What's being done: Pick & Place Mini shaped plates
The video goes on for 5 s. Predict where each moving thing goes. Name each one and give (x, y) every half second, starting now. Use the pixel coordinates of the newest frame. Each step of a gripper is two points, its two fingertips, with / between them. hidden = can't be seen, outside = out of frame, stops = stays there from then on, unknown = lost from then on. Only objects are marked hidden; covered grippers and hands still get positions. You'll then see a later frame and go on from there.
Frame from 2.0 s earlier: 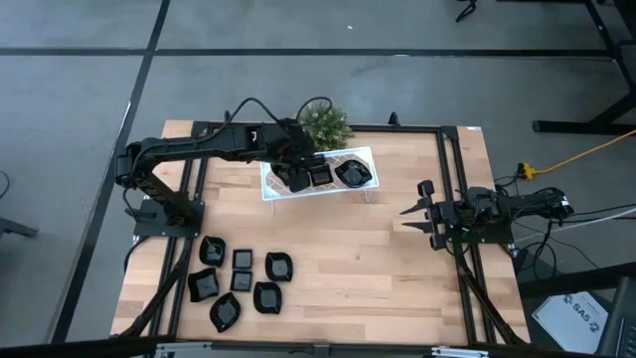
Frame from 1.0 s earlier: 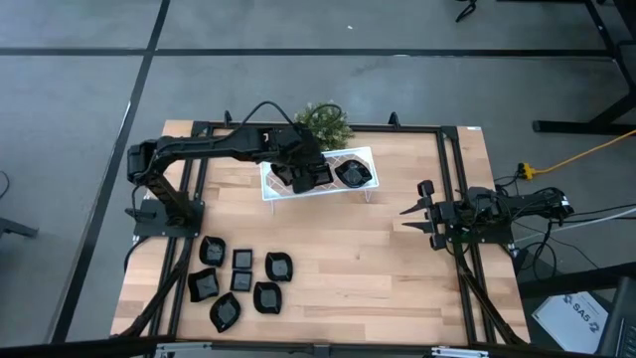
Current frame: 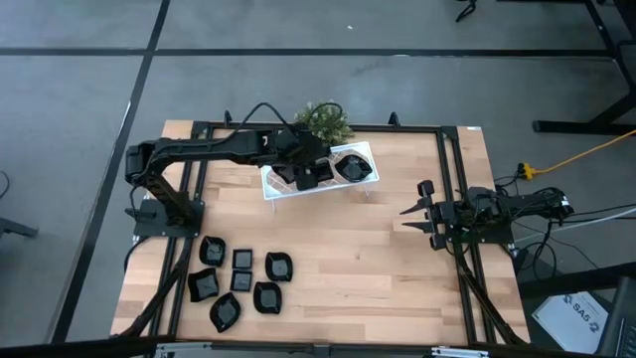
robot's left gripper: (322, 156)/(322, 156) (326, 170)/(326, 170) (324, 171)/(324, 172) (324, 171)/(324, 172) (323, 171)/(324, 176) (319, 209)/(319, 213) (306, 253)/(305, 259) (297, 275)/(295, 281) (295, 286)/(294, 291) (292, 291)/(290, 296) (289, 287)/(288, 292)

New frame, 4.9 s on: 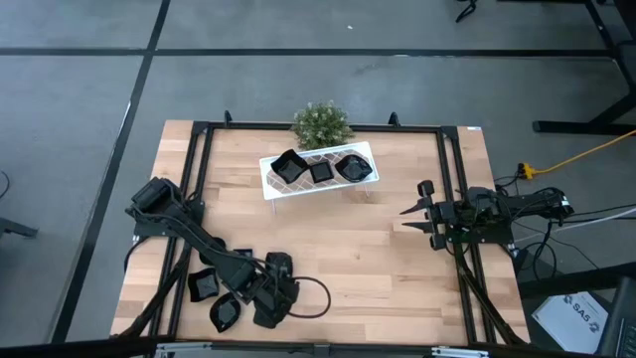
black leaf-shaped plate: hidden hidden hidden hidden hidden hidden (281, 265) (292, 262) (311, 255) (333, 240) (351, 208)
robot's left gripper: (290, 289)/(289, 294) (290, 283)/(290, 288) (288, 279)/(288, 284) (286, 278)/(286, 283) (286, 280)/(285, 285) (287, 278)/(287, 281) (285, 275)/(285, 275) (297, 274)/(297, 274) (314, 266)/(314, 266) (334, 255)/(334, 255) (355, 220)/(355, 220)

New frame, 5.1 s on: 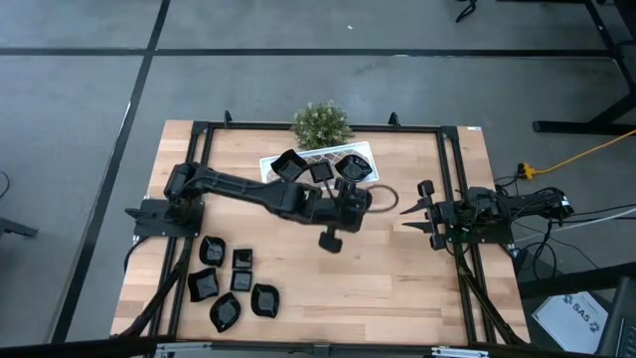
black leaf-shaped plate: (354, 201) (351, 169) (347, 166) (348, 166) stops
robot's left gripper: (358, 214)/(357, 214) (361, 173)/(361, 173) (355, 169)/(355, 169) (354, 164)/(354, 164) (354, 164)/(354, 165) (354, 164)/(354, 165) (355, 163)/(355, 164) (356, 166)/(356, 167) (355, 161)/(358, 170) (347, 199)/(347, 207) (326, 240)/(325, 249)

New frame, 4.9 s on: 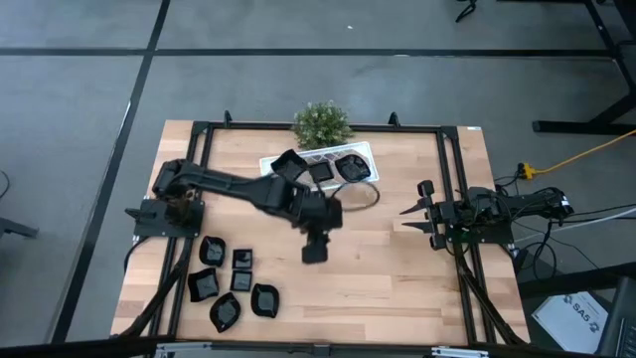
black leaf-shaped plate: (213, 251) (213, 251) (213, 251) (213, 251) (213, 251) (213, 251) (213, 251) (216, 248) hidden hidden (283, 244)
robot's left gripper: (330, 232)/(330, 240) (297, 253)/(295, 262) (254, 253)/(256, 262) (220, 254)/(224, 261) (221, 257)/(226, 262) (220, 256)/(226, 261) (223, 257)/(227, 261) (226, 258)/(226, 258) (231, 256)/(231, 256) (244, 255)/(244, 255) (282, 261)/(282, 261)

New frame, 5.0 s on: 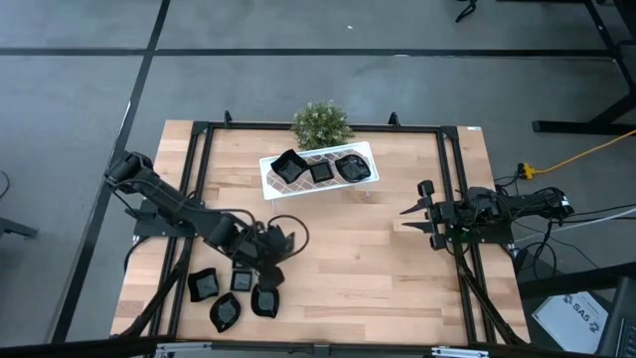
black leaf-shaped plate: (283, 244) (309, 239) (330, 231) (336, 212) (339, 189) (341, 189) (344, 191) (347, 185) (351, 176) (354, 165) (353, 167)
robot's left gripper: (282, 261)/(282, 261) (307, 255)/(307, 255) (320, 242)/(320, 242) (324, 224)/(324, 224) (328, 201)/(328, 201) (330, 201)/(330, 201) (333, 204)/(333, 204) (336, 202)/(336, 202) (340, 180)/(340, 180) (342, 170)/(342, 170) (341, 166)/(340, 167)

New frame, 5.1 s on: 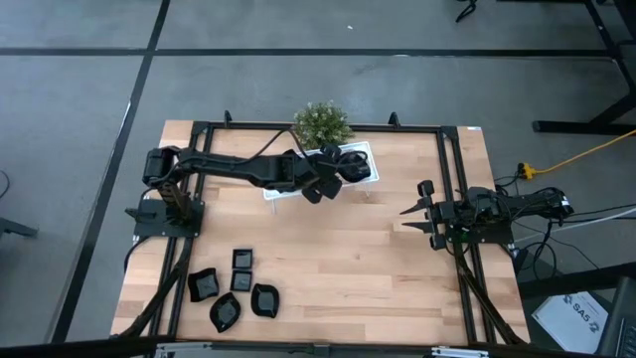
robot's left gripper: (341, 165)/(340, 167) (337, 167)/(336, 171) (326, 199)/(325, 203) (300, 244)/(300, 248) (274, 281)/(274, 286) (238, 303)/(240, 307) (214, 293)/(217, 295) (206, 300)/(208, 304) (205, 301)/(206, 305) (202, 303)/(203, 306) (202, 297)/(203, 300)

